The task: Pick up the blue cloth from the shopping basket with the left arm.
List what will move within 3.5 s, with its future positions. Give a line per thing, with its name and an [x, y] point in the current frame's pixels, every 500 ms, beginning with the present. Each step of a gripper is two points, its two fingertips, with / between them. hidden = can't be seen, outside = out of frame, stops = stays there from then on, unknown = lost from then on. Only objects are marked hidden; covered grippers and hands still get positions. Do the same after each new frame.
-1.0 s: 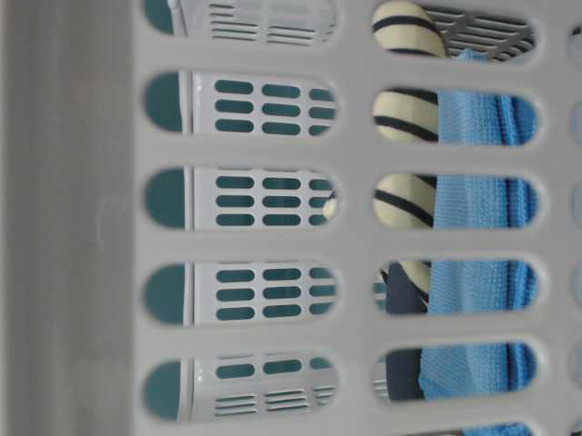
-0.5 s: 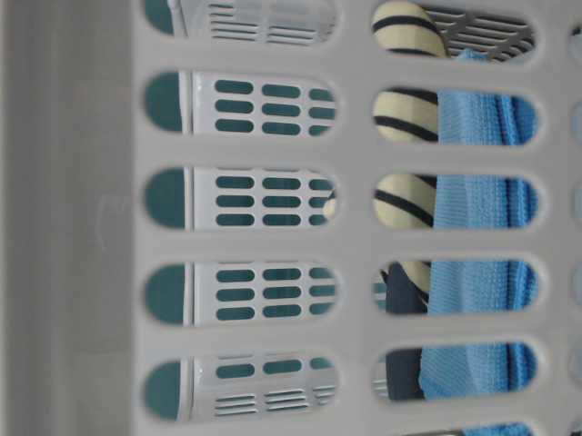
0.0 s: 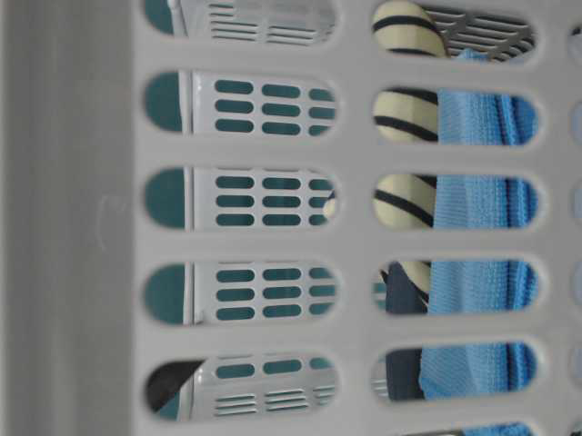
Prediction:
gripper: [186, 338]/[221, 343] [367, 241]/[383, 260] [509, 232]/[512, 248] [518, 233]/[522, 248] outside outside outside outside

